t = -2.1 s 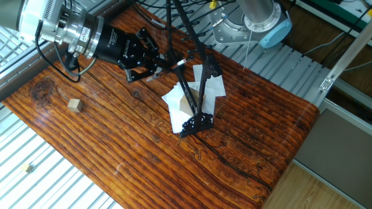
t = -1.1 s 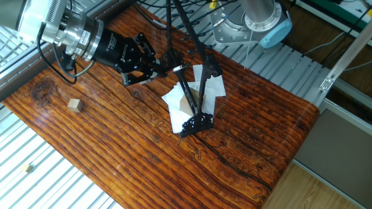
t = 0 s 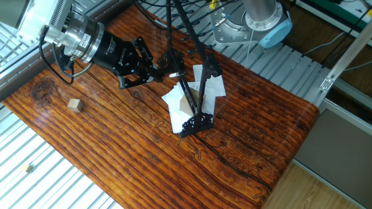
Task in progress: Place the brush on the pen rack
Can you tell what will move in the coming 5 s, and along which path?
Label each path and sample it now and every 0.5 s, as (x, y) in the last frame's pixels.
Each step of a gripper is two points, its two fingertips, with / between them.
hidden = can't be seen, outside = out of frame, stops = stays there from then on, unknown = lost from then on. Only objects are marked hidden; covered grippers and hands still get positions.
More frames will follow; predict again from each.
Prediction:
brown calligraphy brush: (160, 78) (158, 80) (155, 82) (154, 75) (154, 66) (155, 62) (156, 62) (154, 64) (151, 65) stops
gripper: (162, 74)/(162, 74) (160, 81)/(160, 82) (158, 79)/(158, 79) (152, 69)/(152, 70) (153, 61)/(153, 61) (156, 57)/(156, 57) (155, 57)/(155, 58) (155, 59)/(154, 59) (151, 60)/(151, 60) stops

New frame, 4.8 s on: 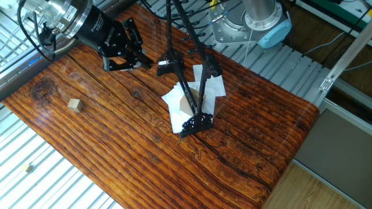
brown calligraphy brush: (149, 64) (151, 64) (153, 63) (154, 63) (155, 63) (156, 61) (156, 59) stops
gripper: (149, 61)/(149, 61) (152, 59)/(151, 59) (153, 58)/(153, 59) (152, 59)/(152, 60) (154, 59)/(154, 59) (157, 55)/(156, 56) stops

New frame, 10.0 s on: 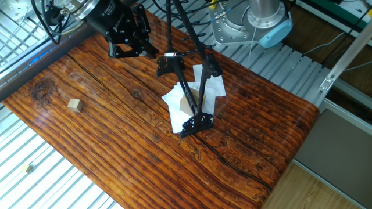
brown calligraphy brush: (155, 55) (156, 53) (152, 55) (140, 62) (135, 65) (131, 68) (126, 70) (142, 66) (158, 62) (156, 60) (154, 60)
gripper: (154, 50)/(154, 51) (155, 49)/(155, 49) (152, 51)/(152, 51) (139, 59)/(139, 59) (130, 70)/(130, 70) (124, 74)/(124, 74) (125, 68)/(125, 68) (142, 63)/(142, 63) (156, 58)/(155, 58) (156, 55)/(156, 55) (154, 55)/(153, 55)

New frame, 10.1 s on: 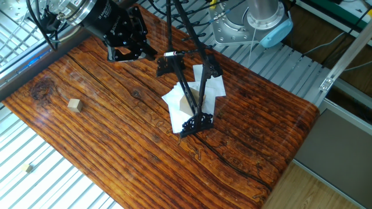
brown calligraphy brush: (154, 56) (152, 58) (151, 59) (148, 62) (140, 68) (105, 86) (81, 113) (73, 121) (75, 130) (79, 134) (79, 134)
gripper: (153, 52)/(153, 52) (152, 53)/(152, 53) (150, 55)/(150, 56) (151, 55)/(151, 55) (145, 60)/(145, 61) (113, 81)/(112, 81) (82, 113)/(82, 113) (77, 120)/(76, 120) (80, 123)/(66, 124) (75, 113)/(73, 113) (78, 90)/(77, 90)

